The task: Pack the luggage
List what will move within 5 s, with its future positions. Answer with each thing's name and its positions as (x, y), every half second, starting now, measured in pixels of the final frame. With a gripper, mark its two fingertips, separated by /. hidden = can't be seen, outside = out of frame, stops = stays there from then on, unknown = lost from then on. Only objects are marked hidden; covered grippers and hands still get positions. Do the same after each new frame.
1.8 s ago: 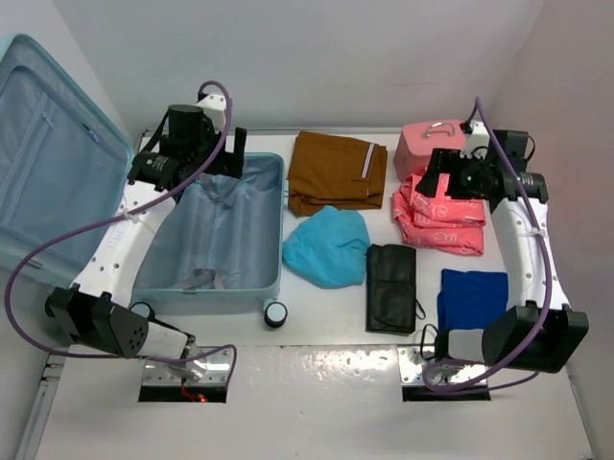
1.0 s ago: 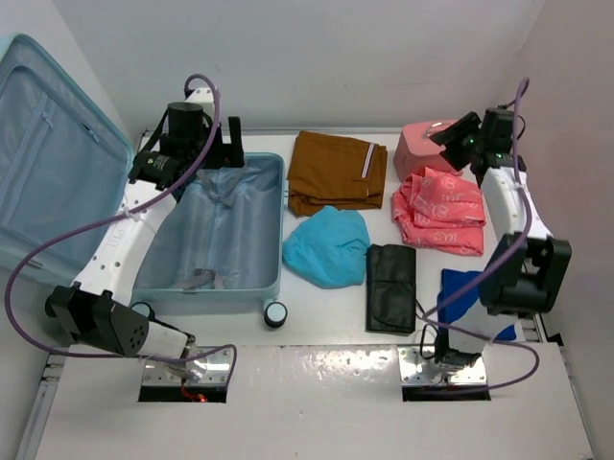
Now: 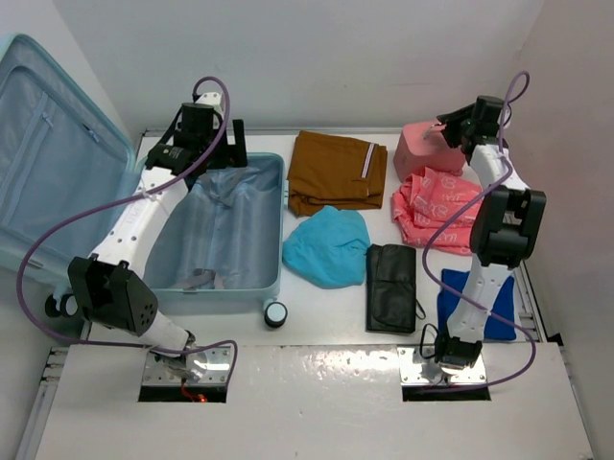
pink case with metal handle: (430, 150) (430, 150) (414, 142) (375, 99) (275, 126) (245, 167) (241, 190) (254, 192) stops
robot's left gripper: (206, 155)/(241, 154) (205, 156)/(240, 154) (183, 154)/(218, 148) (148, 147)/(183, 138) (115, 159)/(149, 146) (100, 166)/(133, 150) (107, 169)/(138, 155) (118, 175)/(148, 161) (145, 172)/(176, 166) (214, 162)/(225, 165) (276, 175)/(276, 175)
robot's right gripper: (442, 117)/(445, 128) (440, 121)/(440, 124) (424, 121)/(425, 122) (369, 68)/(369, 69) (261, 105)/(261, 105) (213, 154)/(213, 154) (241, 170)/(241, 170) (257, 168)/(258, 170) (248, 166)/(262, 176) (288, 161)/(295, 165) (360, 166)/(375, 175)

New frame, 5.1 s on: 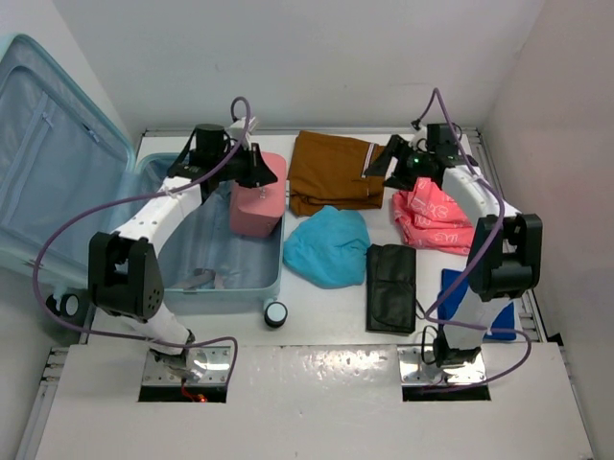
folded brown trousers: (337, 172) (337, 172) (337, 172) (337, 172) (346, 176) (362, 179) (362, 179) (361, 178) (356, 176) (302, 128) (225, 152)
robot's left gripper: (275, 176)/(275, 176) (259, 168)/(273, 169) (244, 150)/(268, 153) (245, 145)/(271, 149) (314, 141)/(344, 149) (319, 171)/(338, 174) (314, 179)/(334, 181) (319, 184)/(331, 185) (328, 175)/(328, 175) (285, 107)/(285, 107) (177, 139)/(177, 139)
robot's right gripper: (368, 172)/(384, 182) (373, 157)/(395, 166) (363, 176)/(388, 186) (370, 181)/(371, 181) (388, 177)/(389, 177) (399, 180)/(401, 180) (399, 181)/(400, 182) (398, 182)/(400, 182) (382, 168)/(383, 168) (335, 119)/(336, 118) (235, 146)/(237, 146)

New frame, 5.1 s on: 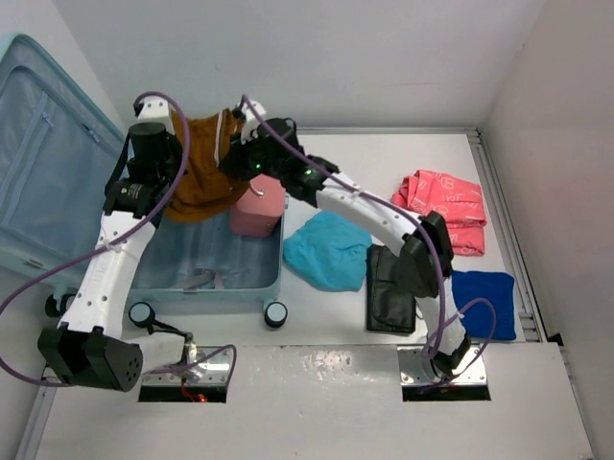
folded brown trousers: (201, 166) (195, 208) (193, 212) (191, 218) stops
black leather pouch: (391, 288) (391, 288) (391, 288) (391, 288) (391, 288) (382, 279) (352, 249) (322, 219) (252, 187) (183, 185) (180, 209)
robot's left gripper: (166, 155)/(167, 155) (160, 197)/(161, 197) (163, 202)/(163, 202) (155, 192)/(179, 188) (153, 115)/(190, 118) (199, 143)/(235, 157) (195, 143)/(231, 156) (161, 139)/(202, 143) (92, 143)/(131, 122) (35, 153)/(72, 122) (37, 158)/(74, 127)
robot's right gripper: (223, 163)/(224, 162) (216, 199)/(218, 199) (190, 209)/(211, 201) (220, 179)/(247, 166) (357, 194)/(382, 188) (395, 277)/(423, 284) (399, 295)/(400, 296) (363, 223)/(364, 223) (263, 189)/(263, 189) (197, 194)/(197, 194) (177, 203)/(197, 204)

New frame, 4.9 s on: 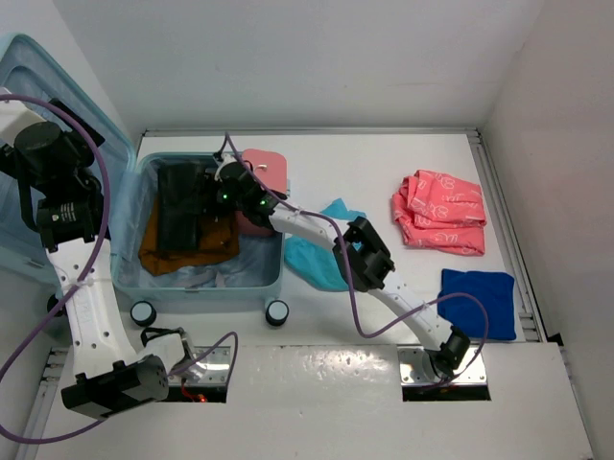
turquoise garment: (330, 249) (330, 249) (330, 249) (330, 249) (329, 248) (340, 234) (244, 106) (240, 230) (257, 248) (256, 254) (255, 255)
robot's left gripper: (33, 157)/(70, 125) (92, 135)/(129, 120) (309, 186)/(329, 214) (332, 228)/(355, 249) (321, 235)/(348, 249) (342, 237)/(344, 238) (247, 106)/(251, 108) (233, 245)/(236, 247) (261, 254)/(265, 257) (254, 219)/(279, 243) (300, 148)/(330, 167)
robot's right gripper: (183, 205)/(198, 207) (206, 160)/(226, 157) (406, 170)/(430, 180) (433, 191)/(455, 206) (435, 192)/(456, 208) (437, 194)/(454, 207) (415, 192)/(431, 202) (400, 195)/(416, 203) (400, 197)/(419, 205) (440, 191)/(467, 205) (466, 190)/(489, 208)

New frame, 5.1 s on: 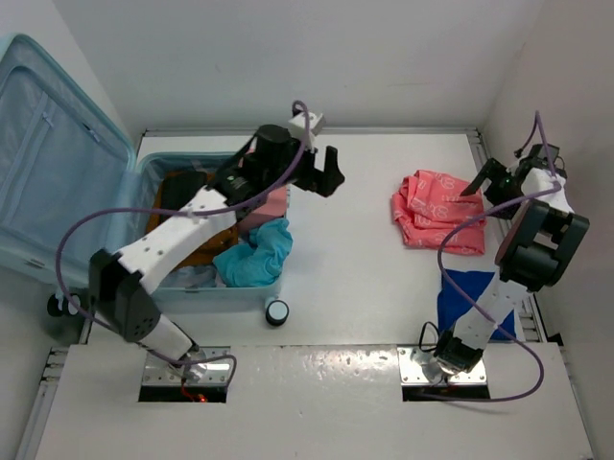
coral garment with white print: (439, 212) (410, 203) (407, 209) (405, 215) (403, 220) (402, 220) (396, 219) (379, 194) (301, 140) (208, 186) (194, 238)
robot's left gripper: (313, 162)/(342, 176) (327, 183)/(356, 183) (344, 185)/(372, 183) (351, 178)/(378, 177) (360, 200)/(386, 201) (354, 206)/(381, 208) (374, 217)/(379, 217) (361, 188)/(363, 189) (277, 147)/(280, 147) (180, 189)/(183, 188) (167, 241)/(170, 240)
robot's right gripper: (463, 195)/(485, 212) (419, 210)/(436, 218) (406, 231)/(419, 236) (430, 241)/(456, 250) (421, 232)/(444, 248) (419, 234)/(441, 251) (418, 238)/(421, 240) (402, 207)/(403, 207) (315, 157)/(317, 157) (224, 198)/(225, 198) (217, 253)/(219, 252)

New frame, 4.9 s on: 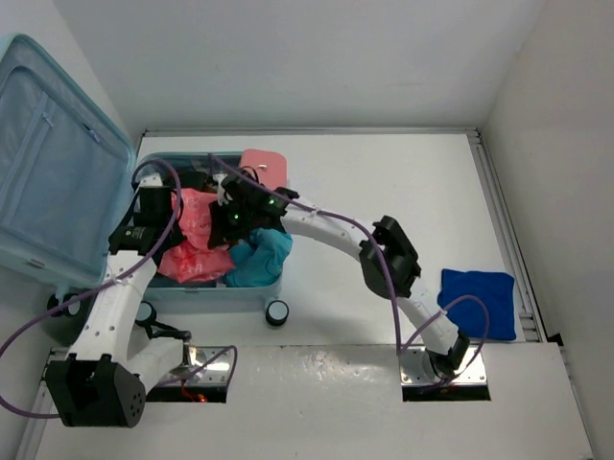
folded dark blue towel: (477, 305) (477, 305) (477, 305) (477, 305) (477, 305) (477, 305) (477, 305) (477, 305) (477, 305) (460, 299) (374, 199)
robot's left gripper: (166, 236)/(169, 235) (156, 248)/(176, 240) (149, 182)/(180, 181) (258, 227)/(260, 237) (283, 245)/(282, 255) (277, 256)/(275, 268) (278, 195)/(282, 226) (263, 150)/(282, 187) (255, 146)/(280, 179) (230, 138)/(262, 165) (177, 149)/(218, 156)
robot's right gripper: (212, 244)/(214, 244) (218, 261)/(232, 249) (276, 178)/(294, 166) (395, 208)/(411, 207) (422, 221)/(439, 223) (435, 221)/(453, 225) (448, 228)/(475, 235) (481, 272)/(512, 287) (472, 308)/(504, 319) (463, 309)/(479, 309) (393, 207)/(395, 206)

